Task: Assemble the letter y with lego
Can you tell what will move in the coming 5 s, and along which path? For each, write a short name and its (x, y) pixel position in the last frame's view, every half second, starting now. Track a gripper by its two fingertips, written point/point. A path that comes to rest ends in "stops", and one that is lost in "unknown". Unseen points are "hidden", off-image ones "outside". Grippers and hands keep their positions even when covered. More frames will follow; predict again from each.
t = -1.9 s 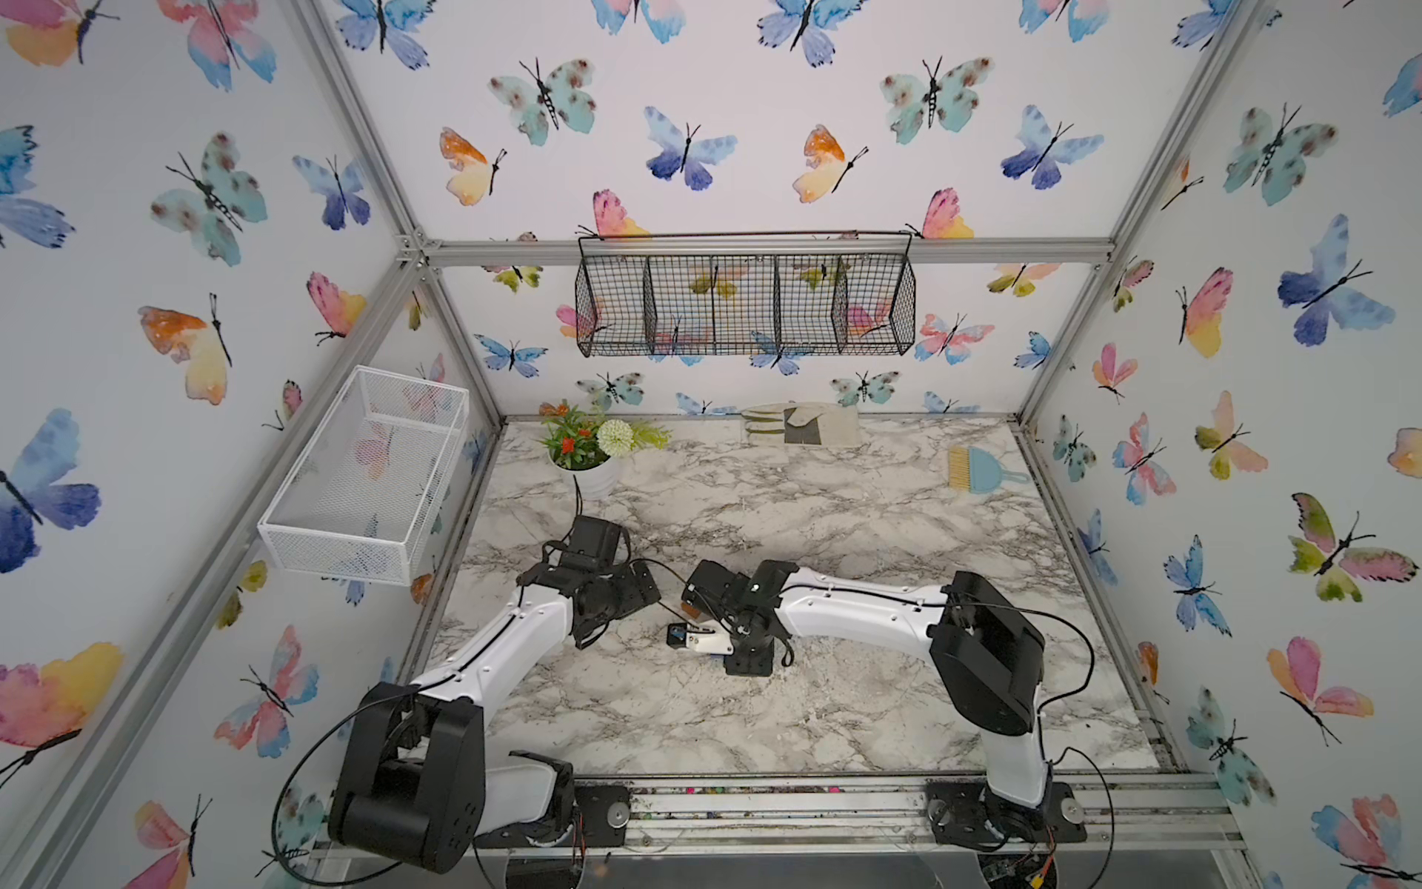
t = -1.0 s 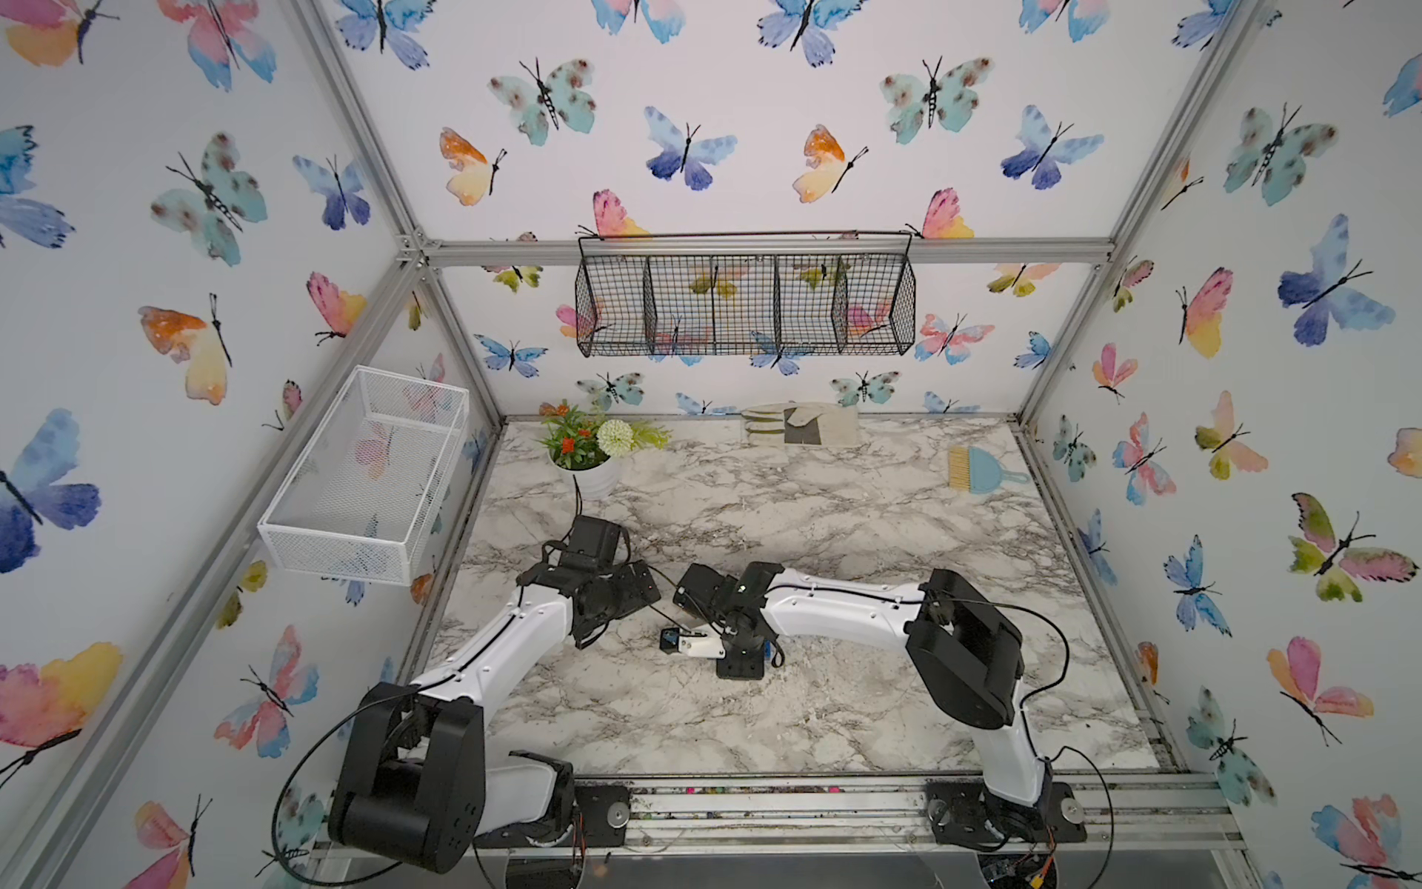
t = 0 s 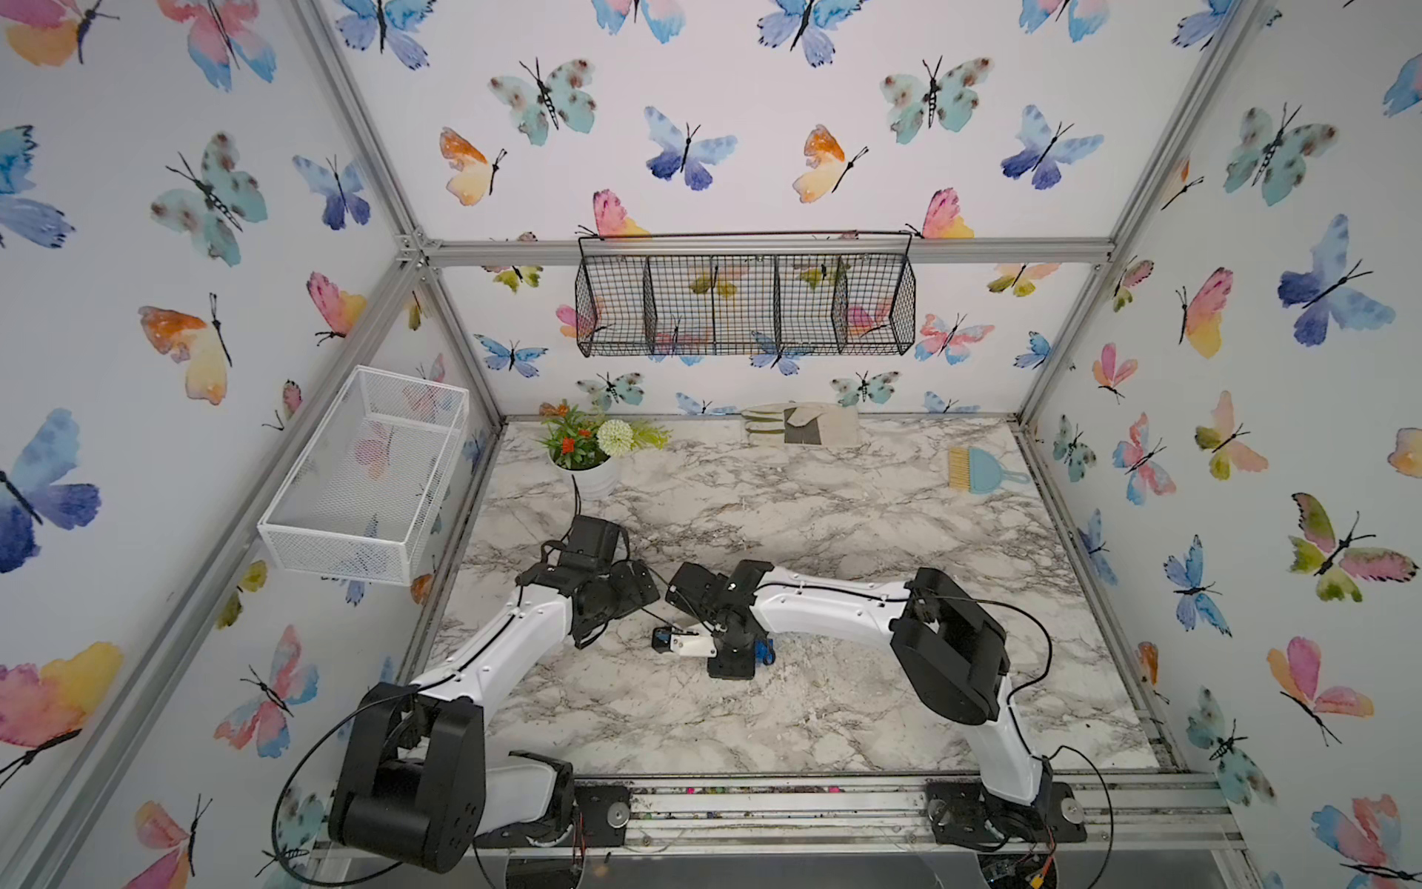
orange lego brick: hidden hidden (693, 608) (696, 614) (700, 618) hidden hidden hidden (733, 656) hidden hidden
blue, pink and green lego assembly: (753, 647) (764, 633) (808, 580) (806, 585) (808, 585) (808, 583) (815, 576) (824, 567) (802, 598) (773, 640) (771, 636)
left gripper: (642, 560)/(660, 596) (654, 564)/(670, 598) (701, 584)/(705, 609) (702, 598)/(696, 617) (711, 607)/(701, 621) (719, 615)/(707, 626) (733, 627)/(720, 637) (751, 651)/(733, 658) (705, 606)/(711, 635) (620, 556)/(640, 591) (622, 562)/(642, 598)
right gripper: (738, 665)/(738, 642) (748, 649)/(751, 629) (790, 591)/(801, 575) (788, 596)/(799, 580) (790, 596)/(801, 580) (791, 593)/(802, 577) (797, 585)/(808, 570) (807, 576)/(818, 560) (783, 610)/(792, 593) (753, 656)/(755, 636) (751, 651)/(753, 631)

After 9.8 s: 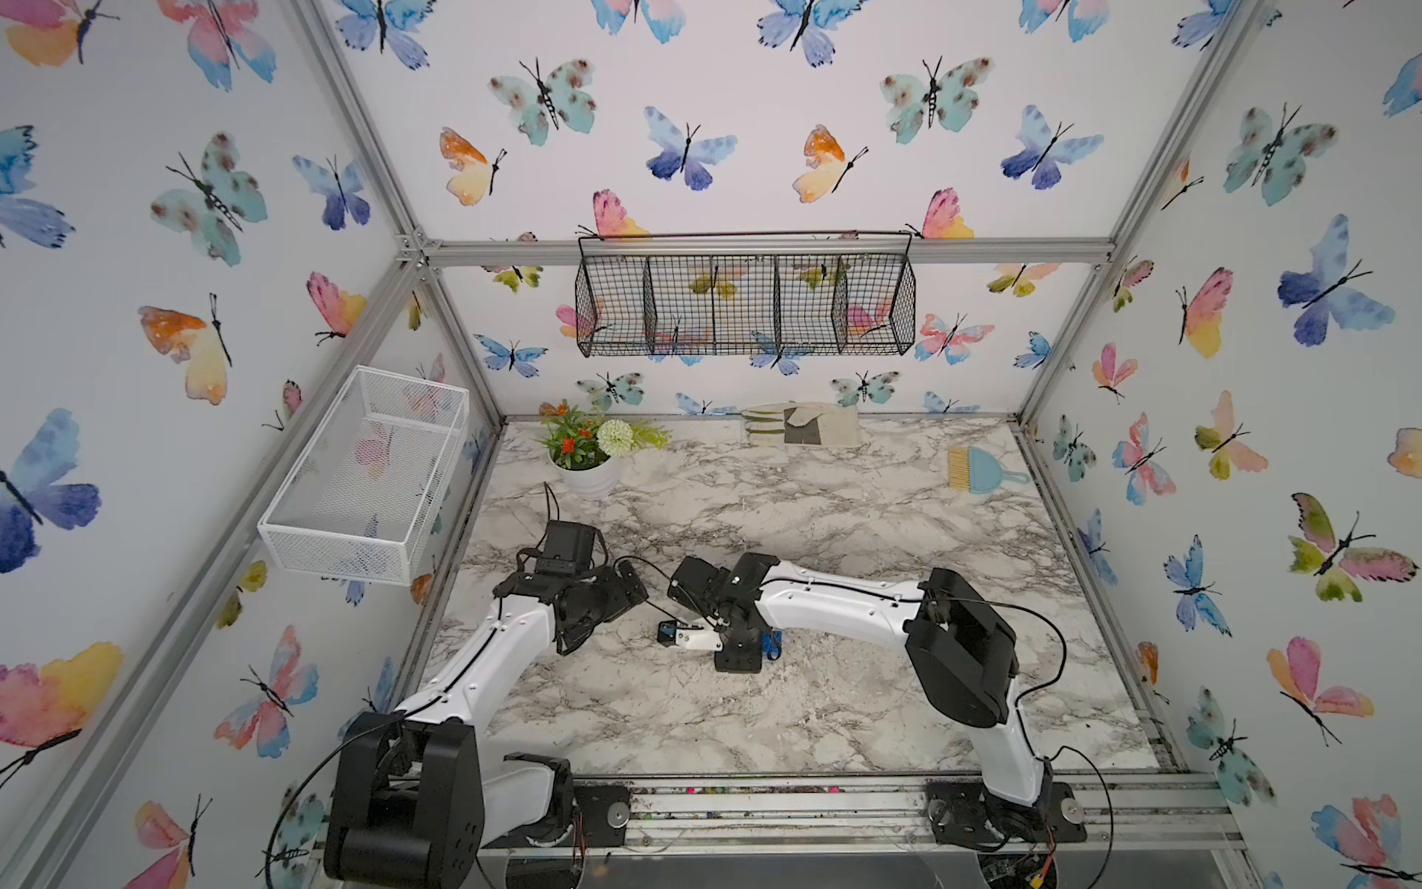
right gripper: (740, 660)/(742, 640) (743, 649)/(742, 629) (746, 637)/(744, 619) (738, 653)/(738, 636) (740, 653)/(740, 636) (742, 650)/(740, 637) (738, 629)/(736, 618) (741, 596)/(739, 585) (785, 581)/(771, 563) (789, 655)/(797, 638) (785, 652)/(794, 636)

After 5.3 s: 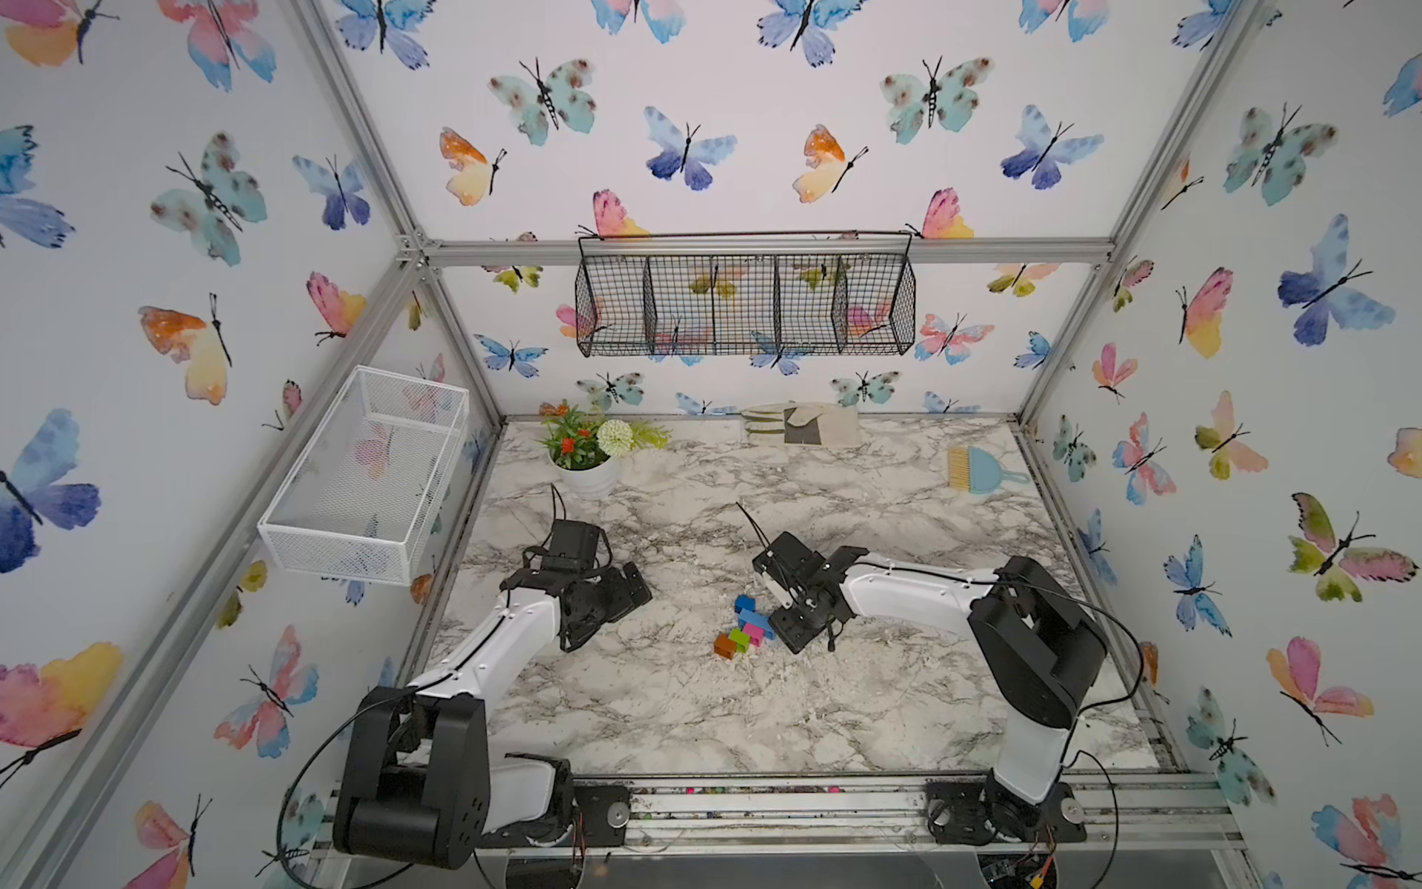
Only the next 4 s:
left gripper: (633, 562)/(651, 598) (633, 560)/(653, 596) (624, 538)/(642, 573) (578, 547)/(601, 567) (509, 578)/(540, 571) (514, 561)/(583, 540) (532, 556)/(598, 544) stops
right gripper: (775, 636)/(782, 620) (767, 620)/(771, 605) (801, 580)/(800, 547) (851, 562)/(852, 525) (911, 558)/(920, 525) (920, 550)/(987, 555) (921, 533)/(991, 545) stops

